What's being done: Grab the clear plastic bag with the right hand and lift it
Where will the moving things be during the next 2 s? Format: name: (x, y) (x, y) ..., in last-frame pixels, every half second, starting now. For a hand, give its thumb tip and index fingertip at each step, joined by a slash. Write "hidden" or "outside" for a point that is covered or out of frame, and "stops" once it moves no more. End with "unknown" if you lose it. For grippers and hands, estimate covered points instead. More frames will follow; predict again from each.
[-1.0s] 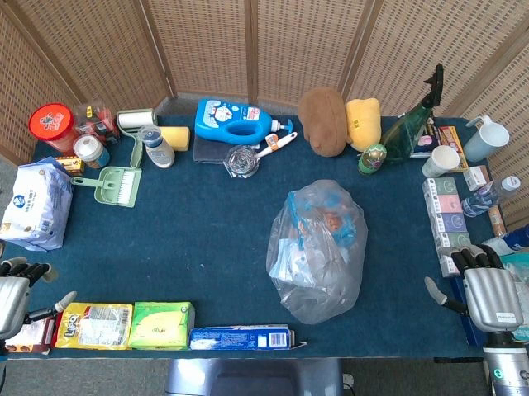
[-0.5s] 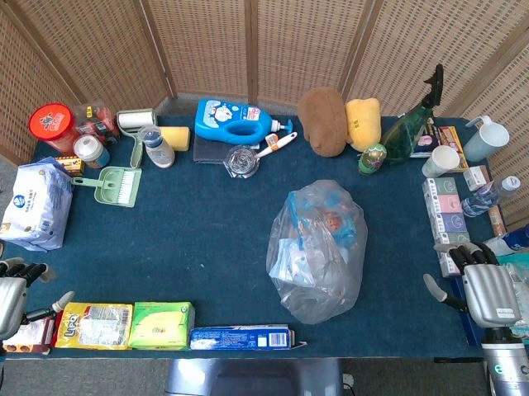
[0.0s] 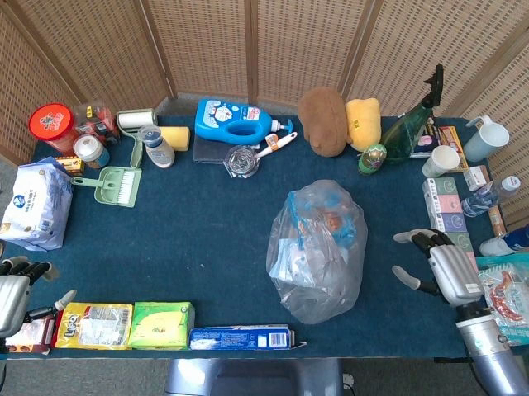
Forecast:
clear plastic bag with items: (317, 250) (317, 250) (317, 249) (313, 243) (318, 229)
right robot hand: (394, 268)/(394, 238) (350, 254)/(343, 234) (310, 247)/(293, 240) (312, 200)/(272, 220) (323, 170)/(303, 188)

